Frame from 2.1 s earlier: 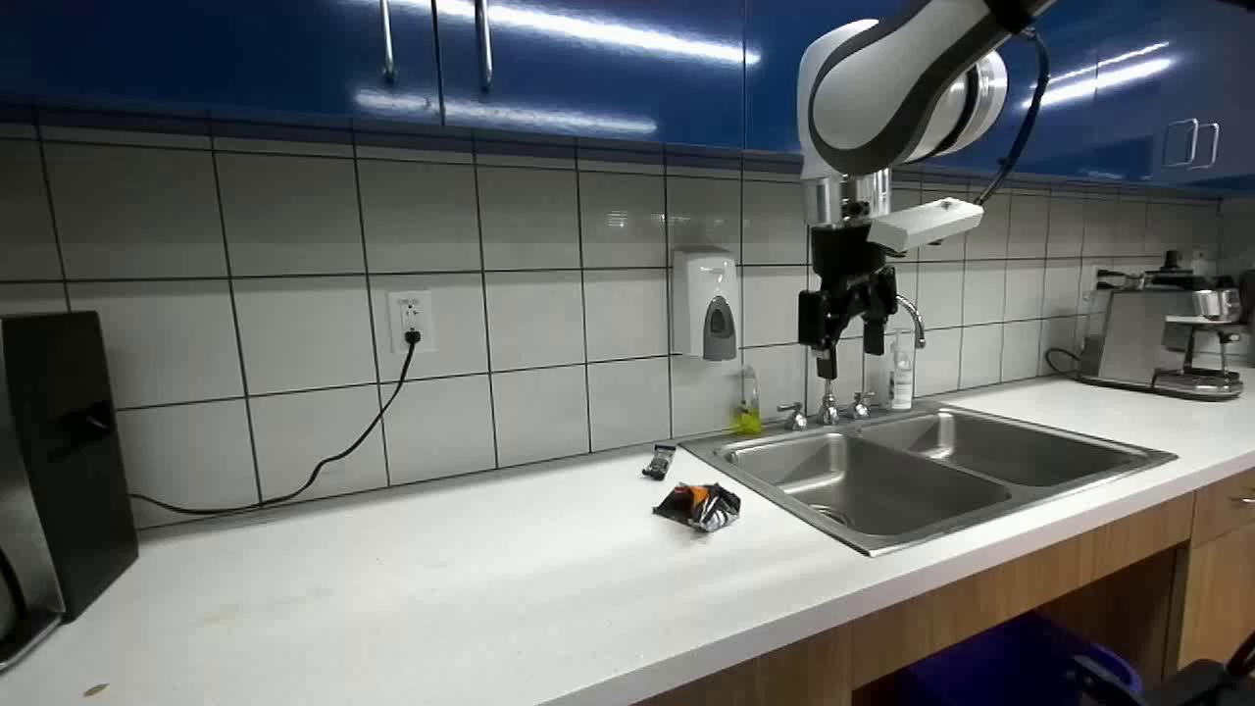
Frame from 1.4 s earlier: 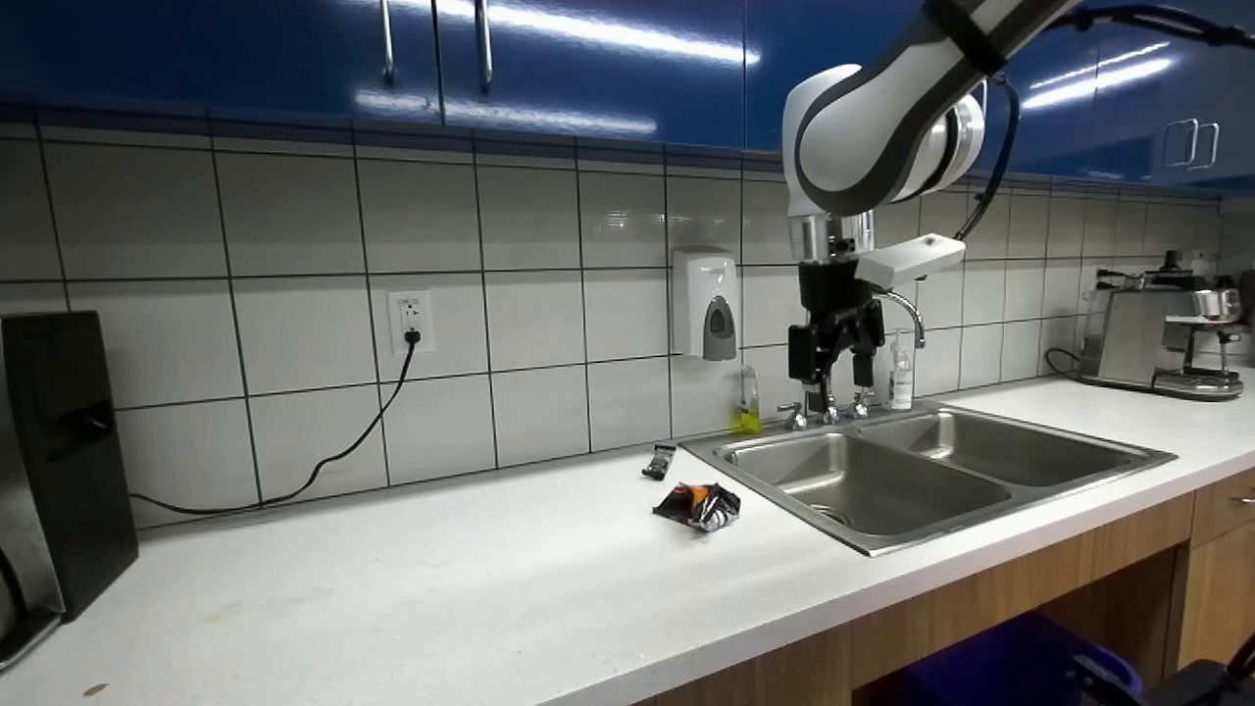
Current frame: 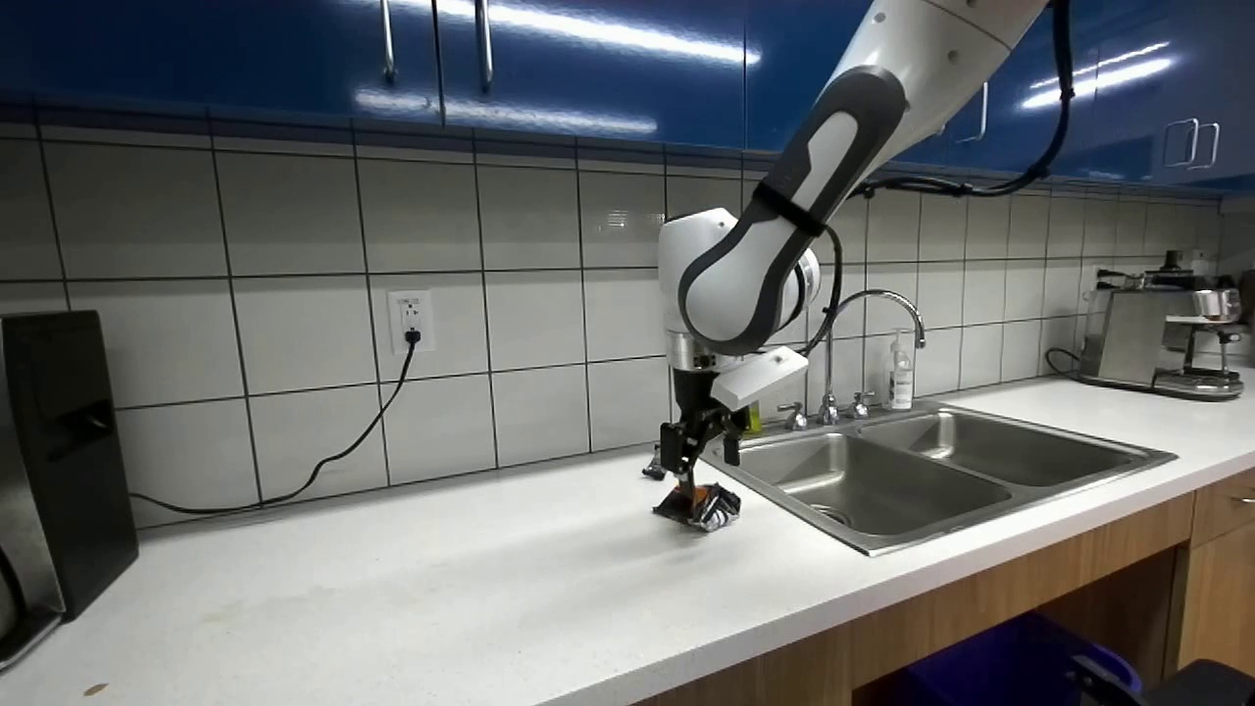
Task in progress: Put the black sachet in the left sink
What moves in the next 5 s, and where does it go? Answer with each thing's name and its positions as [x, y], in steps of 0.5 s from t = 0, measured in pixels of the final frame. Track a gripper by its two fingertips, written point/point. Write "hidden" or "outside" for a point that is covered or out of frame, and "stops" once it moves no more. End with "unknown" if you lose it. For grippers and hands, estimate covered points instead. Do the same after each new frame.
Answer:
crumpled black and orange sachet: [698, 506] [698, 506] [698, 506] [699, 506] [707, 503] [711, 494] [711, 472] [722, 443] [759, 440] [805, 448] [840, 453]
gripper: [729, 463]/[691, 492] [711, 464]/[673, 492] [704, 466]/[666, 493] [714, 473]/[677, 500] [711, 490]/[694, 503] [707, 493]/[706, 494] [705, 468]/[705, 468] [716, 437]/[715, 437] [752, 434]/[751, 434] [800, 439]/[800, 439] [832, 445]/[832, 445]

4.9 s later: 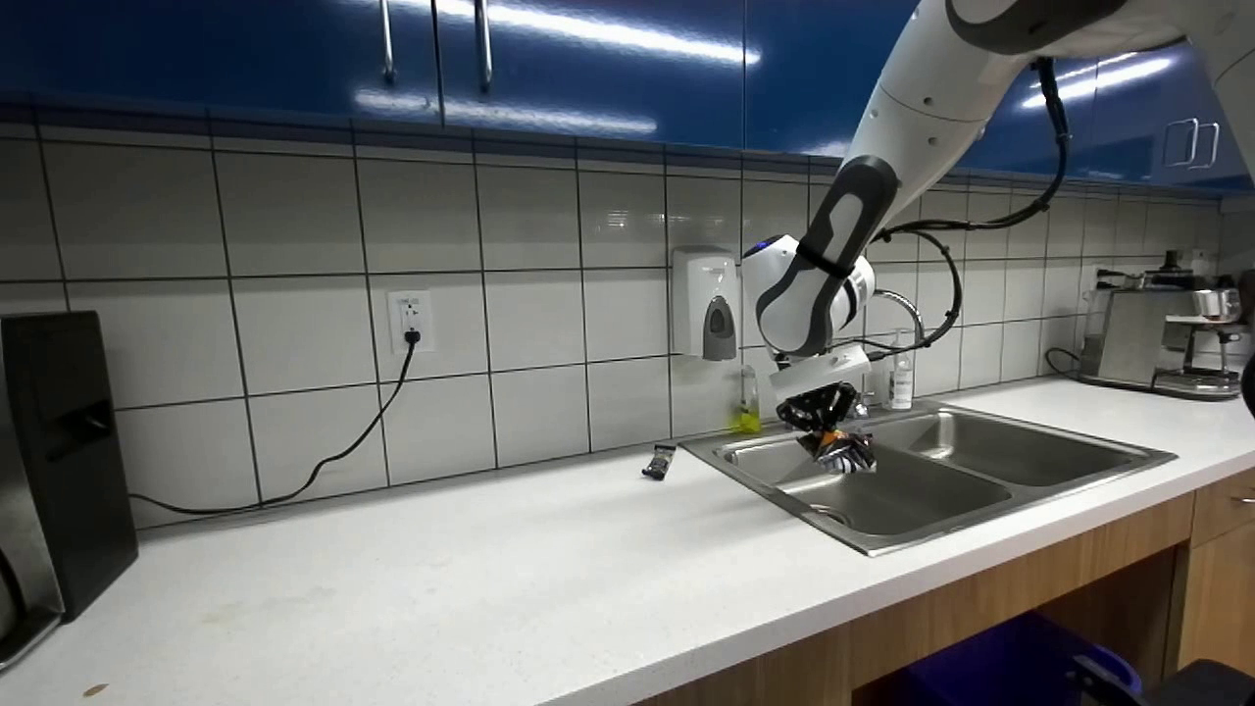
crumpled black and orange sachet: [837, 451] [855, 468] [859, 484] [855, 497] [853, 502] [851, 502] [855, 512] [869, 526] stops
gripper: [829, 443]/[829, 443] [849, 464]/[848, 464] [853, 473]/[852, 473] [848, 488]/[848, 488] [846, 494]/[846, 494] [844, 494]/[844, 494] [850, 504]/[849, 504] [862, 524]/[862, 524] [863, 522]/[857, 524] [868, 511]/[835, 520] [853, 484]/[809, 496]

